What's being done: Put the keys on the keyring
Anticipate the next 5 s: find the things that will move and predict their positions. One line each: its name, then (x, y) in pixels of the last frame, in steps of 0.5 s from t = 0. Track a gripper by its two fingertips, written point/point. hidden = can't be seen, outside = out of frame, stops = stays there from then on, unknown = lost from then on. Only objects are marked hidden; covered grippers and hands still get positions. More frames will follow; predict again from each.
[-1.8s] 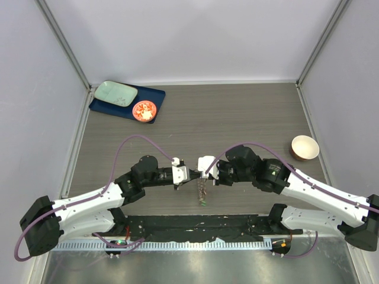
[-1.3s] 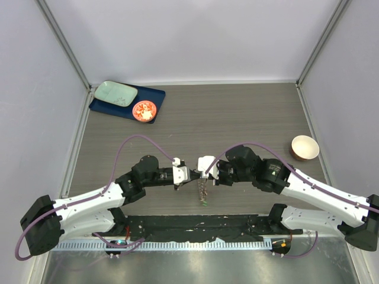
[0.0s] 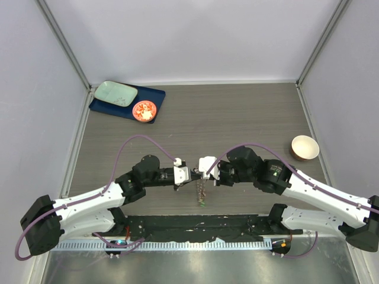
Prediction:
large keyring with many small rings: (201, 187) (201, 187) (202, 187) (202, 188) (202, 188) (202, 188) (203, 187) (198, 180) (181, 171) (158, 168) (142, 172)
key with black tag: hidden hidden hidden hidden hidden hidden hidden hidden hidden (200, 178) (193, 172)
key with red tag: (203, 182) (204, 182) (204, 182) (204, 182) (204, 182) (205, 184) (209, 193) (203, 188) (187, 179) (174, 173) hidden
robot's left gripper: (201, 177)/(201, 177) (201, 177)/(201, 177) (202, 177)/(202, 177) (202, 177)/(202, 177) (202, 177)/(202, 177) (203, 179)/(203, 179) (205, 179)/(205, 179) (202, 172)/(202, 172) (179, 162)/(179, 162) (147, 155)/(147, 155) (136, 162)/(136, 162)
robot's right gripper: (209, 176)/(209, 176) (209, 177)/(209, 177) (209, 177)/(209, 177) (208, 178)/(208, 178) (208, 178)/(208, 178) (209, 179)/(209, 179) (208, 180)/(208, 180) (208, 178)/(208, 178) (208, 179)/(208, 179) (202, 175)/(202, 175) (190, 169)/(190, 169)

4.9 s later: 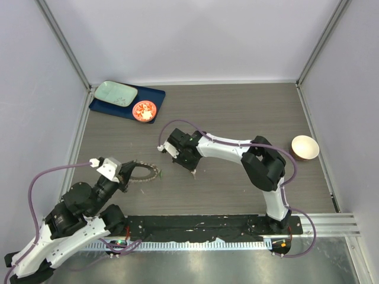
large keyring with many small rings: (143, 172) (140, 175) (143, 171) (142, 173) (142, 173) (144, 171) (142, 173) (141, 174) (144, 175) (158, 177) (181, 182)
key with black tag: (194, 172) (192, 170) hidden hidden hidden hidden hidden hidden hidden (186, 163) (201, 164)
key with red tag: hidden hidden (149, 178) hidden hidden hidden (149, 179) (148, 178) hidden hidden (195, 193)
robot's left gripper: (136, 162)/(136, 162) (137, 163)/(137, 163) (137, 164)/(137, 164) (137, 164)/(137, 164) (137, 164)/(137, 164) (138, 163)/(138, 164) (138, 164)/(138, 164) (138, 164)/(138, 164) (139, 164)/(139, 164) (152, 168)/(152, 168) (181, 174)/(181, 174)
robot's right gripper: (191, 170)/(191, 170) (188, 170)/(189, 168) (189, 170)/(193, 163) (192, 173)/(195, 167) (189, 168)/(192, 164) (187, 168)/(189, 165) (187, 169)/(189, 165) (188, 167)/(189, 166) (188, 167)/(188, 167) (186, 158)/(186, 158) (203, 155)/(203, 155)

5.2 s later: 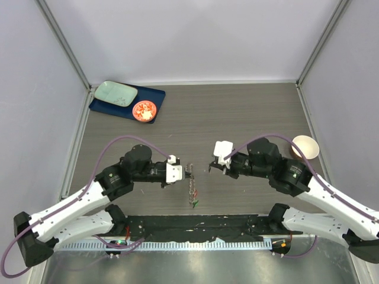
large keyring with many small rings: (191, 183) (200, 185) (201, 185) stops
key with black tag: (210, 168) (212, 180) (211, 182) (210, 184) (209, 184) stops
key with red tag: (195, 193) (197, 196) (200, 196) (203, 197) stops
robot's left gripper: (190, 175)/(190, 176) (200, 177)/(200, 177) (203, 179)/(203, 179) stops
robot's right gripper: (211, 164)/(211, 164) (213, 176)/(213, 176) (213, 175)/(213, 175) (211, 177)/(211, 177) (211, 178)/(211, 178) (209, 180)/(209, 180) stops

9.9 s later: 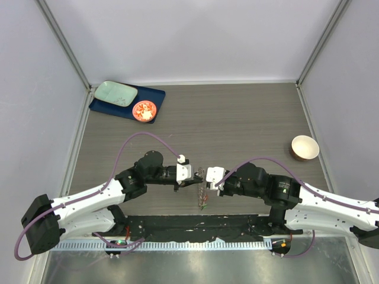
large keyring with many small rings: (202, 188) (202, 188) (202, 189) (202, 191) (202, 192) (201, 192) (202, 194) (202, 194) (201, 188) (195, 185) (181, 181)
key with black tag: (206, 184) (206, 184) (206, 185) (205, 186) (205, 186) (205, 187) (204, 188) (204, 188) (204, 187) (205, 185) (208, 177)
key with red tag: (205, 198) (205, 199) (205, 200) (205, 201) (205, 203) (205, 204) (205, 205) (206, 204) (205, 200) (199, 195) (193, 192)
robot's left gripper: (202, 181)/(202, 181) (202, 181)/(202, 181) (202, 182)/(202, 182) (202, 185)/(202, 185) (202, 187)/(202, 187) (203, 189)/(203, 189) (203, 190)/(203, 190) (205, 188)/(205, 188) (204, 185)/(204, 185) (198, 176)/(198, 176) (181, 172)/(181, 172)
robot's right gripper: (208, 181)/(208, 181) (208, 181)/(208, 181) (207, 183)/(207, 183) (207, 184)/(207, 184) (207, 186)/(207, 186) (207, 187)/(207, 187) (206, 189)/(206, 189) (205, 190)/(205, 190) (204, 189)/(204, 189) (204, 185)/(204, 185) (208, 177)/(208, 177)

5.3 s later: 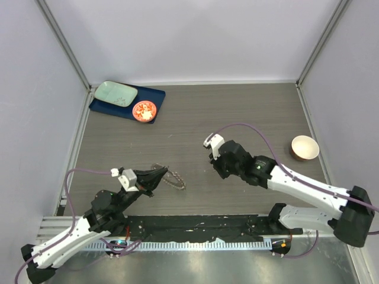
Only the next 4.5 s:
key with black tag: (213, 165) (204, 166) (201, 164) stops
robot's left gripper: (167, 168)/(167, 168) (170, 172)/(170, 172) (170, 172)/(170, 172) (171, 172)/(171, 172) (171, 173)/(171, 173) stops
robot's right gripper: (214, 167)/(214, 167) (205, 161)/(205, 161) (195, 154)/(196, 154) (194, 152)/(198, 148) (198, 152)/(203, 150) (197, 148)/(201, 147) (196, 154)/(199, 154) (195, 155)/(197, 155) (196, 156)/(196, 156) (200, 155)/(200, 155)

